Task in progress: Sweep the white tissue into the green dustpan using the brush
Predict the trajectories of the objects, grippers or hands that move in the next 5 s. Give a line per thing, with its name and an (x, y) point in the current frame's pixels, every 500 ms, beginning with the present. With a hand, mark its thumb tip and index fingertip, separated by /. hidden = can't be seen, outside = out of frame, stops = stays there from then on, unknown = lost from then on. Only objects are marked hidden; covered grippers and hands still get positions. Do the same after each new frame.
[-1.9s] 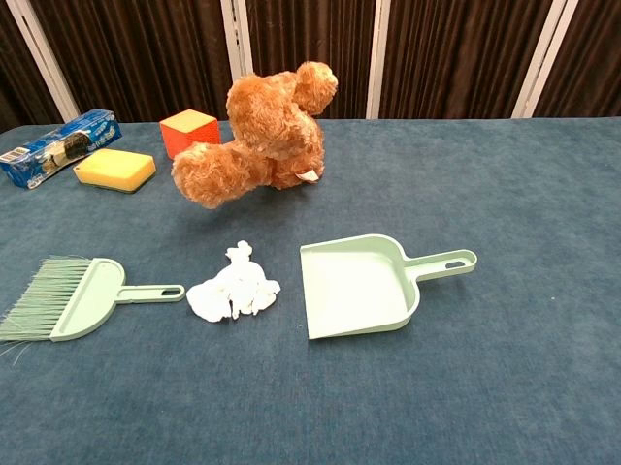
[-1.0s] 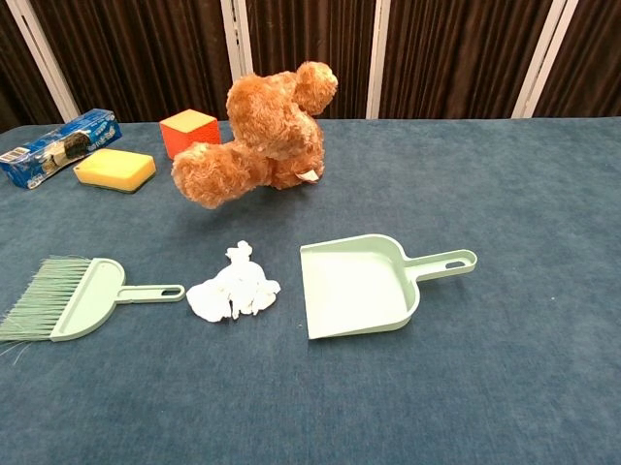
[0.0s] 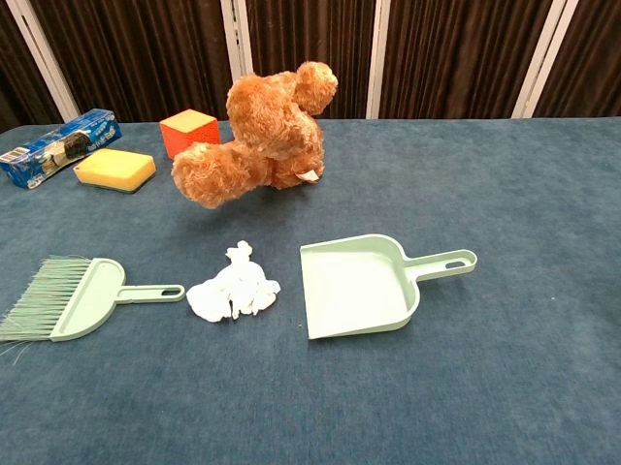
green dustpan: (373, 284) (373, 284) (373, 284) (373, 284) (373, 284) (372, 283) (381, 282) (386, 276) (396, 274) (400, 270) (401, 269)
left robot hand: outside outside outside outside outside outside outside (0, 225)/(2, 193) (61, 263)/(73, 232) (100, 286)/(114, 258) (119, 297)/(131, 275)
right robot hand: outside (558, 243)/(541, 208) (487, 268)/(472, 234) (468, 276)/(455, 245) (456, 283)/(444, 251) (448, 278)/(440, 252) (457, 268)/(448, 245) (462, 265)/(454, 242) (472, 260)/(464, 237) (477, 261)/(470, 239) (477, 260)/(471, 238)

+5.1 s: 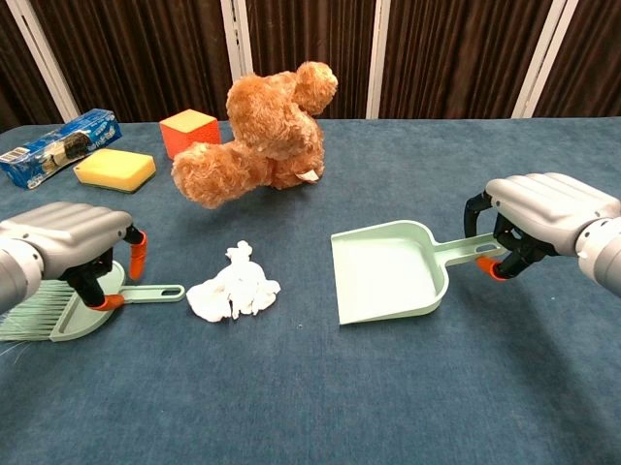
green dustpan: (401, 269) (405, 267) (405, 268) (406, 270) (408, 273) (408, 275) (408, 276) (400, 278) (386, 278) stops
green hand brush: (80, 299) (79, 301) (114, 270) (181, 259) (227, 255) (281, 245) (331, 213) (304, 181) (269, 171) (265, 210) (319, 242)
long white tissue: (219, 285) (219, 285) (219, 285) (220, 285) (227, 285) (265, 279) (310, 261) (300, 262) (288, 260) (288, 260) (308, 265)
crumpled white tissue wad: (252, 291) (252, 291) (252, 291) (252, 291) (255, 290) (286, 281) (337, 266) (344, 270) (331, 271) (330, 268) (338, 269)
left robot hand: (122, 299)/(134, 278) (133, 309)/(141, 289) (154, 271)/(161, 249) (212, 246)/(214, 221) (255, 236)/(253, 210) (311, 224)/(308, 198) (358, 193)/(355, 165) (327, 160)/(324, 131) (287, 152)/(287, 122) (284, 195)/(284, 165) (348, 229)/(350, 200)
right robot hand: (477, 260)/(471, 237) (480, 262)/(474, 239) (480, 262)/(474, 239) (482, 262)/(475, 239) (485, 265)/(477, 242) (485, 268)/(477, 245) (483, 266)/(476, 244) (477, 269)/(469, 246) (462, 269)/(455, 246) stops

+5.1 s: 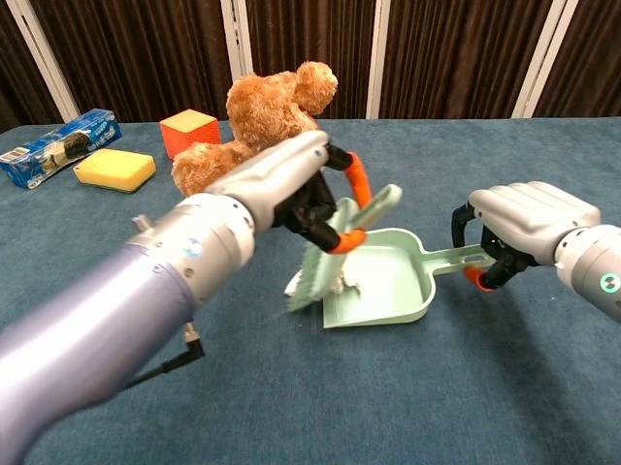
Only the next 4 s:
green hand brush: (333, 248) (399, 232) (378, 169) (324, 98) (219, 99) (108, 184) (101, 249) (158, 282) (158, 282)
long white tissue: (312, 266) (353, 265) stops
crumpled white tissue wad: (340, 269) (400, 264) (399, 262) (395, 258) stops
left robot hand: (364, 234)/(366, 205) (424, 219)/(423, 186) (399, 153)/(397, 121) (339, 75)/(339, 42) (226, 63)/(231, 35) (104, 171)/(121, 144) (61, 225)/(89, 168) (45, 207)/(91, 94) outside
right robot hand: (466, 269)/(459, 247) (469, 266)/(462, 245) (473, 267)/(456, 224) (478, 262)/(446, 193) (494, 256)/(461, 186) (511, 253)/(478, 180) (521, 252)/(486, 179) (546, 233)/(510, 158) outside

